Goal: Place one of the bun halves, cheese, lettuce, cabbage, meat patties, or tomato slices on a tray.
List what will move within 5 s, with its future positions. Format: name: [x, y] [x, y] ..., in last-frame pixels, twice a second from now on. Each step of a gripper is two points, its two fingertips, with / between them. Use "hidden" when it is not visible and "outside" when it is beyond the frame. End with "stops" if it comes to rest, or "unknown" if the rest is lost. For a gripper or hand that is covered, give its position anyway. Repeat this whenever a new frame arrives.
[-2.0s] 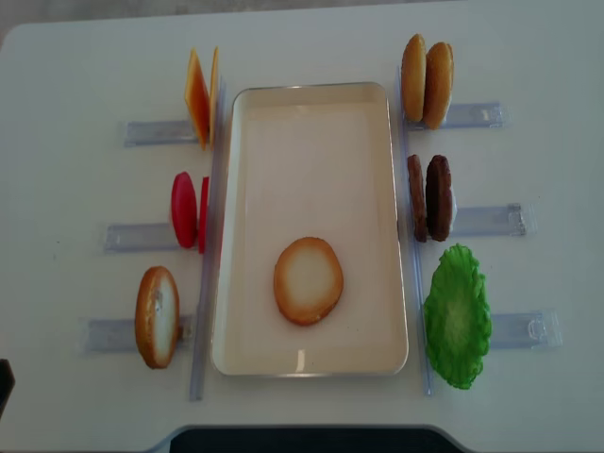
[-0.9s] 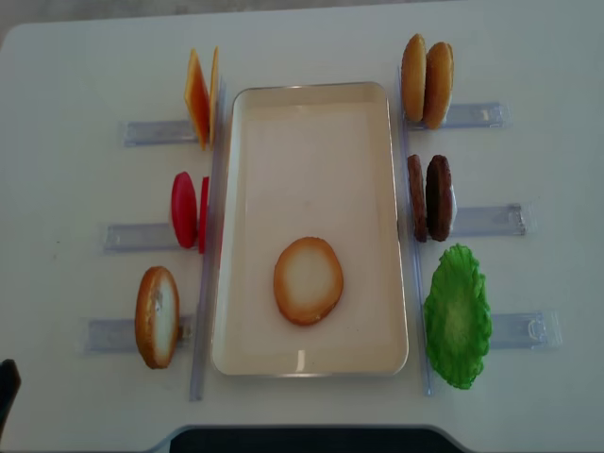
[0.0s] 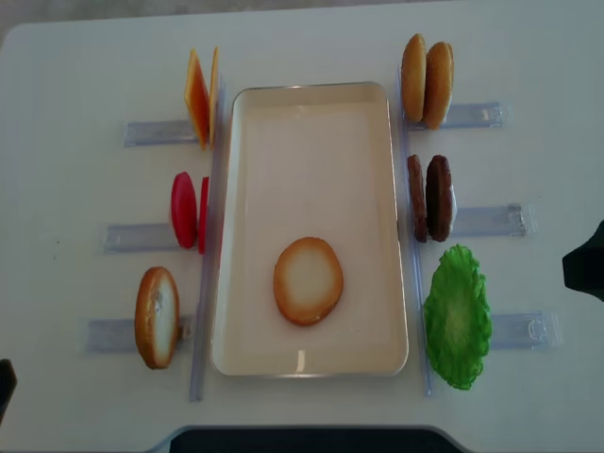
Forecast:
green lettuce leaf: [459, 316] [459, 316] [459, 316] [459, 316] [462, 317] [470, 309] [472, 284] [406, 315] [310, 322] [240, 323] [267, 299]
right gripper: [567, 276]/[602, 298] [502, 325]/[546, 344] [471, 304]/[511, 324] [441, 284]/[477, 305] [444, 283]/[462, 290] [449, 271]/[462, 276] [449, 248]/[461, 251] [383, 294]/[393, 293] [306, 297]/[314, 299] [248, 296]/[256, 300] [273, 273]/[280, 278]

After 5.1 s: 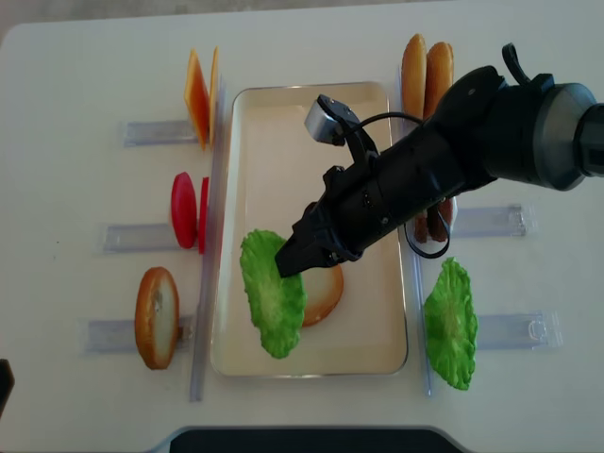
green lettuce leaf: [274, 293] [277, 293] [285, 284] [295, 274] [301, 273] [304, 276] stops
right gripper: [279, 268]/[286, 273] [283, 269]/[289, 274] [291, 259]/[297, 265] [302, 249]/[308, 254] [302, 247]/[315, 253] [321, 243]/[352, 245] [392, 232]/[429, 239] outside outside outside outside

